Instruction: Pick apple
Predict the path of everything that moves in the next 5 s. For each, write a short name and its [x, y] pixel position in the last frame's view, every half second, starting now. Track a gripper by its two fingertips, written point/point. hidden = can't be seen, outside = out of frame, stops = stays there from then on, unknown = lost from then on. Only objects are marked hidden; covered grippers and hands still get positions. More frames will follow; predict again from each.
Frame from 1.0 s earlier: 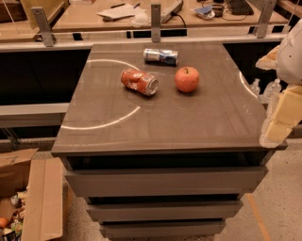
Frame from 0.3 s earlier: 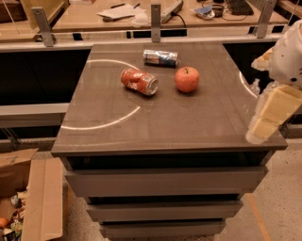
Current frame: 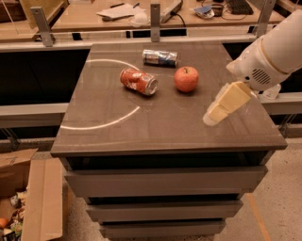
red apple: [187, 80] [187, 80] [187, 80] [187, 80] [187, 80] [187, 80] [187, 80] [187, 80] [186, 80] [185, 72] [182, 56]
robot gripper: [207, 121]/[228, 67] [202, 109]/[226, 65] [203, 101]/[224, 64] [200, 97]/[215, 63] [199, 93]/[209, 58] [193, 91]/[200, 56] [185, 91]/[191, 57] [180, 94]/[185, 63] [177, 93]/[181, 70] [175, 84]/[178, 62] [172, 68]/[174, 45]

